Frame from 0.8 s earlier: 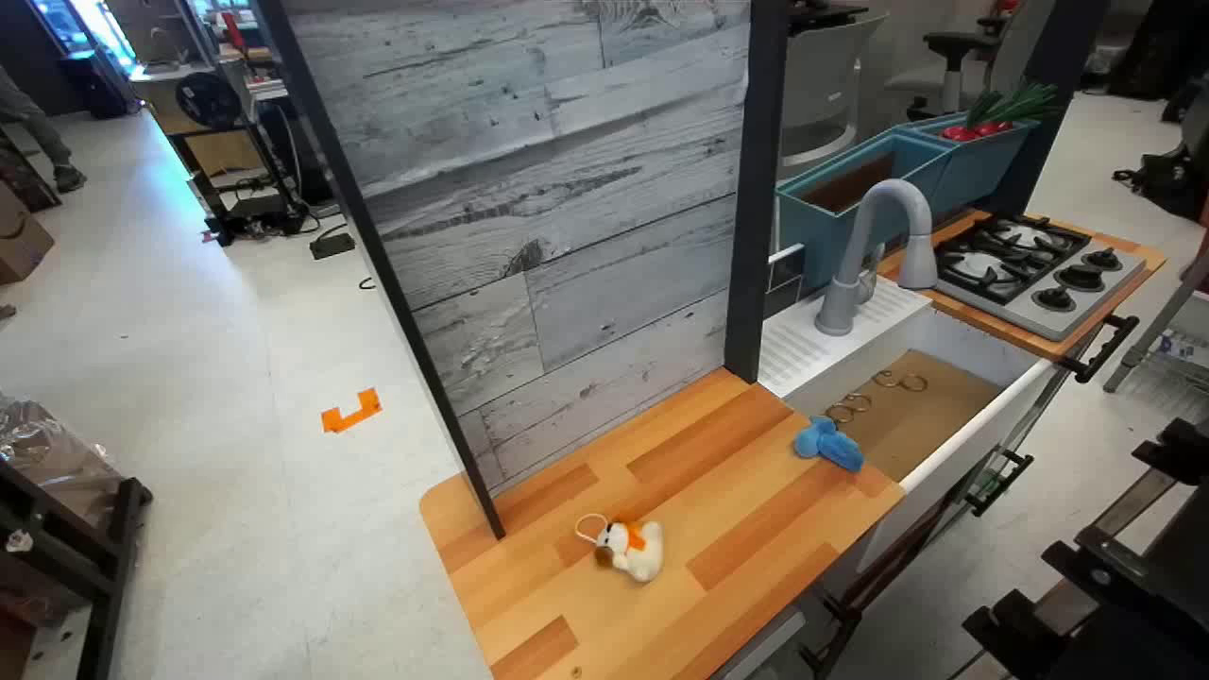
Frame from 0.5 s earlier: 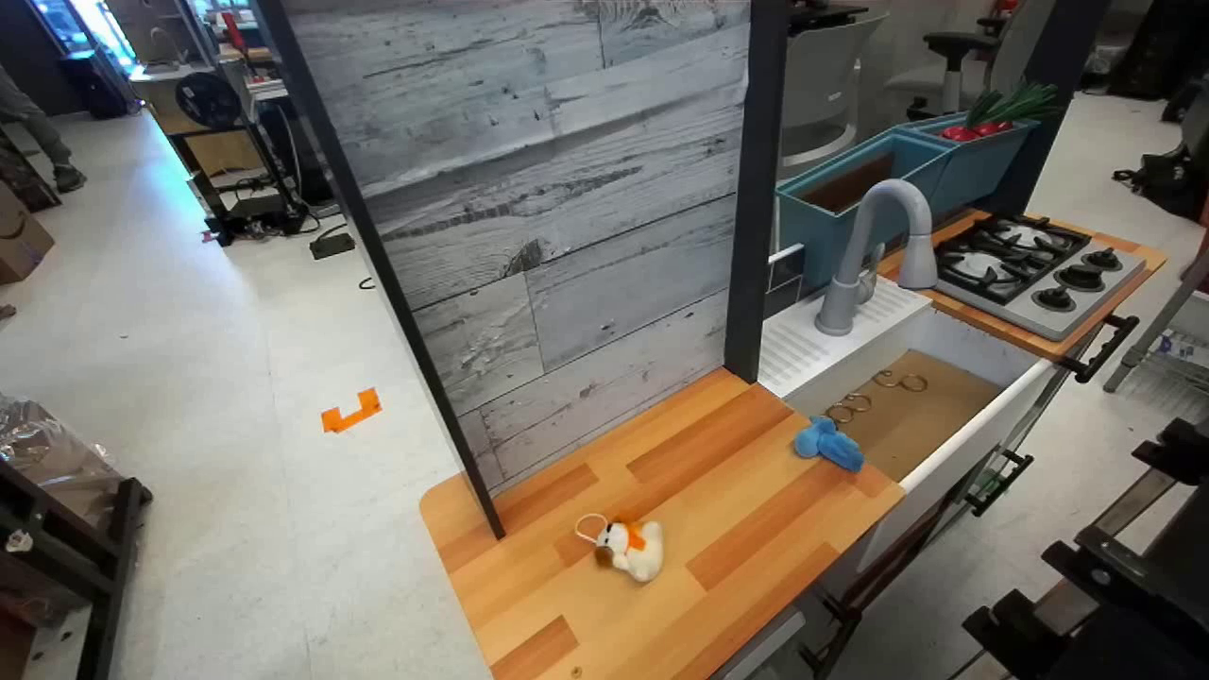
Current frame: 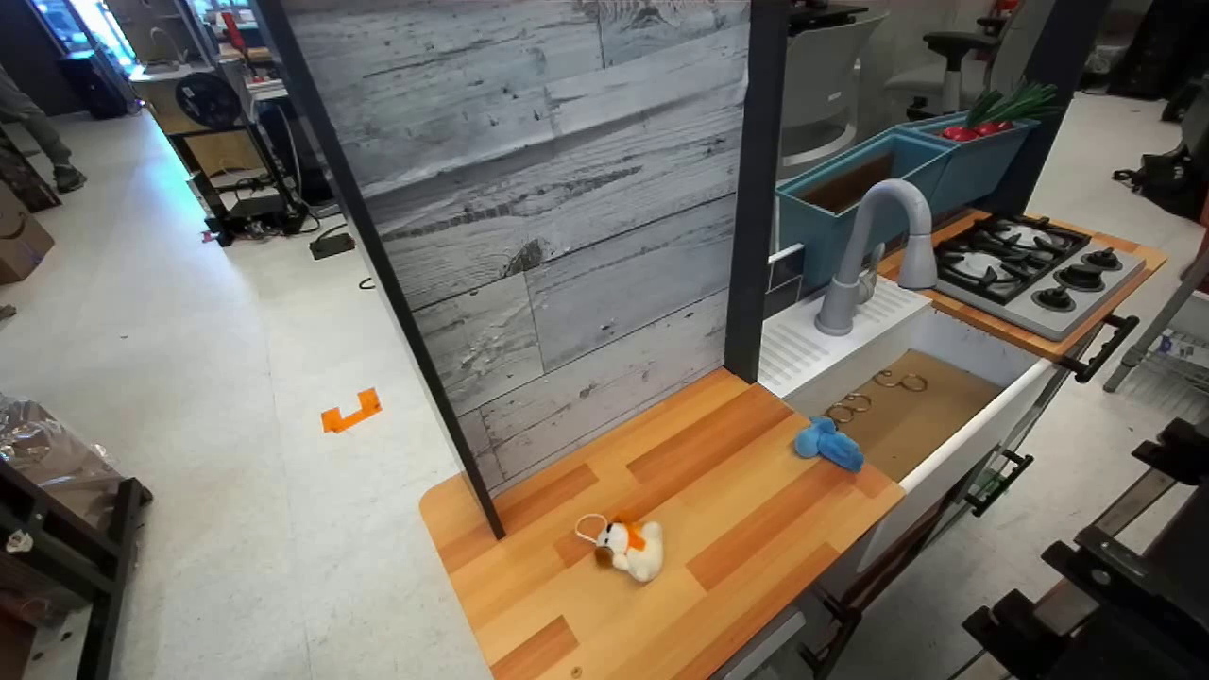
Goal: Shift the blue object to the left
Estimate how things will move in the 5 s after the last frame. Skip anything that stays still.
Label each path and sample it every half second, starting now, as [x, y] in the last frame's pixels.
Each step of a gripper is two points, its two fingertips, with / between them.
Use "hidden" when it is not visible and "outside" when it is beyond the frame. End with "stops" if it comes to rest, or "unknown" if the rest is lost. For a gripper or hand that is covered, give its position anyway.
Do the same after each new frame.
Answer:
blue plush toy: [827, 444] [827, 444] [827, 444] [827, 444] [827, 444] [827, 444] [827, 444] [820, 442] [786, 430] [742, 436] [712, 442]
gripper: outside outside outside [1055, 224]/[1013, 272] [930, 315]/[888, 362] [872, 375]/[831, 422] [852, 411]/[814, 457] [828, 439]/[809, 463] [787, 435]/[779, 445] [731, 434]/[722, 444] [697, 434]/[689, 443]

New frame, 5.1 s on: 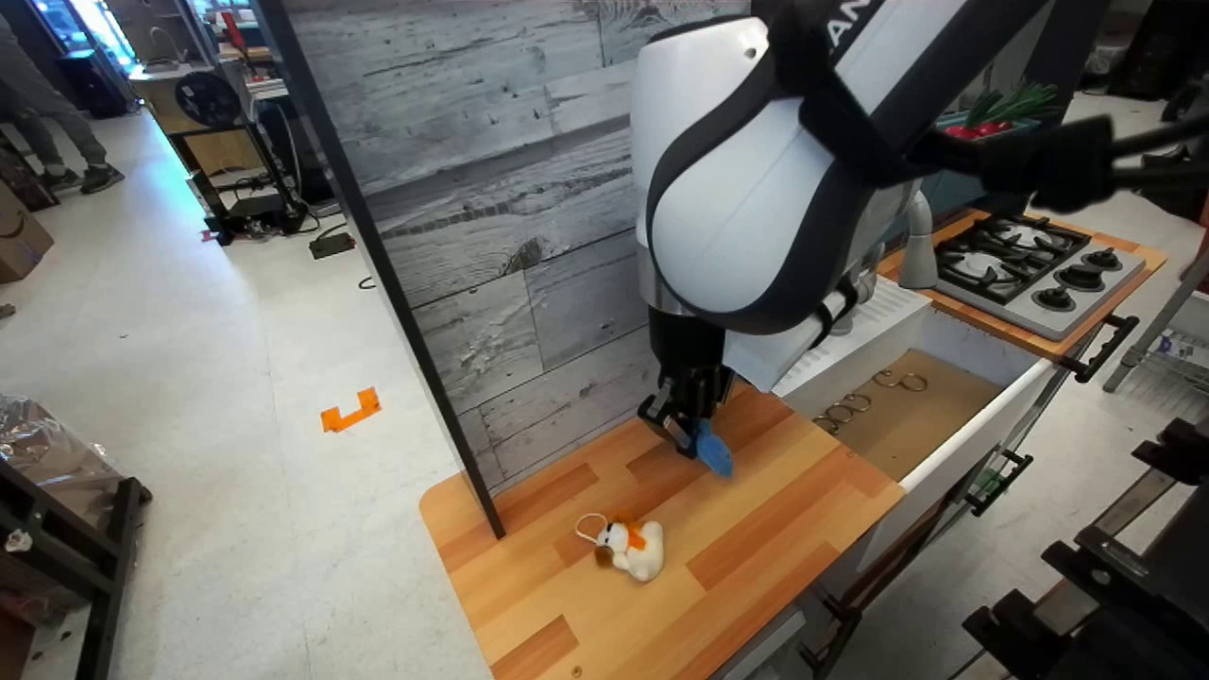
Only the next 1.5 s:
blue plush toy: [705, 444] [705, 455] [706, 466] [707, 476]
gripper: [697, 442]/[688, 452] [696, 466]/[686, 478] [696, 458]/[661, 501] [747, 448]/[702, 505]

